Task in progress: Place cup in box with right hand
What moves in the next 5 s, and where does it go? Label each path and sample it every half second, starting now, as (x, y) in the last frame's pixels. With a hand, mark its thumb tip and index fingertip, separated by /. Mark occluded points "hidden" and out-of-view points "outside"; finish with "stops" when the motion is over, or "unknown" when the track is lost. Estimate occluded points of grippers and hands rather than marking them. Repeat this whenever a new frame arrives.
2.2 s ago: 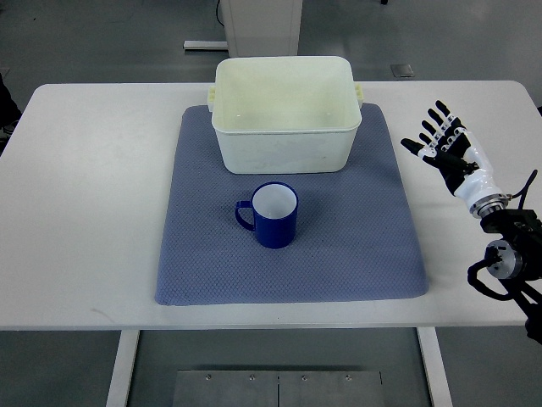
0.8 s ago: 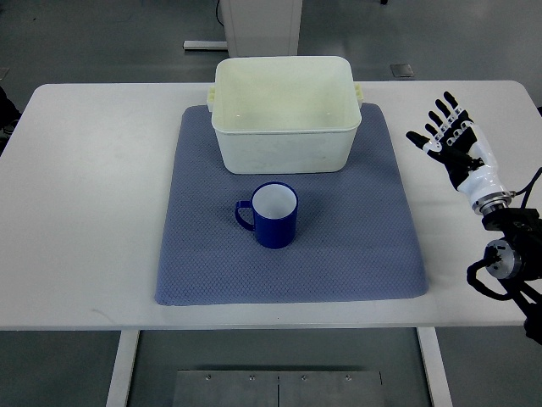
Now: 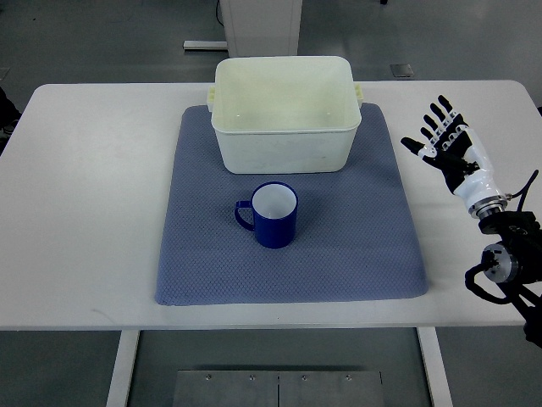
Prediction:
black and white robot hand: (402, 141)/(440, 97) (399, 143)/(436, 98) (421, 175)/(440, 118) (404, 212)/(407, 147) (368, 220)/(370, 154) (331, 224)/(335, 157) (302, 228)/(311, 160) (281, 228)/(294, 160) (267, 229)/(283, 162) (255, 233)/(271, 168) (251, 221)/(258, 179)

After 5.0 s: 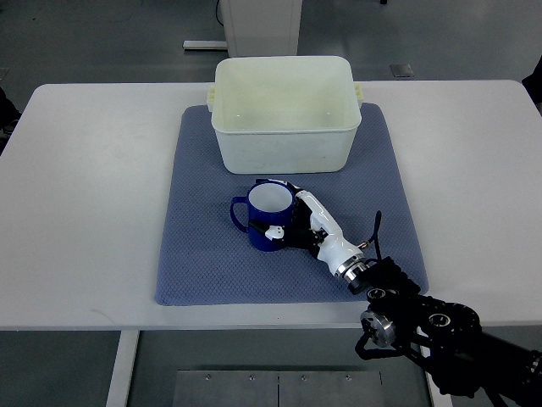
blue mug: (268, 215) (291, 192) (360, 172) (397, 132) (411, 89) (377, 54) (330, 51) (305, 71) (314, 81) (306, 102) (284, 118)
black and white robot hand: (250, 222)/(257, 181) (273, 198)/(279, 156) (342, 179)/(346, 137) (378, 139)/(382, 93) (391, 97)/(396, 47) (353, 61)/(363, 10) (306, 57)/(316, 8) (281, 75)/(292, 32) (290, 82)/(306, 37) (290, 90)/(317, 31) (303, 81)/(341, 13)

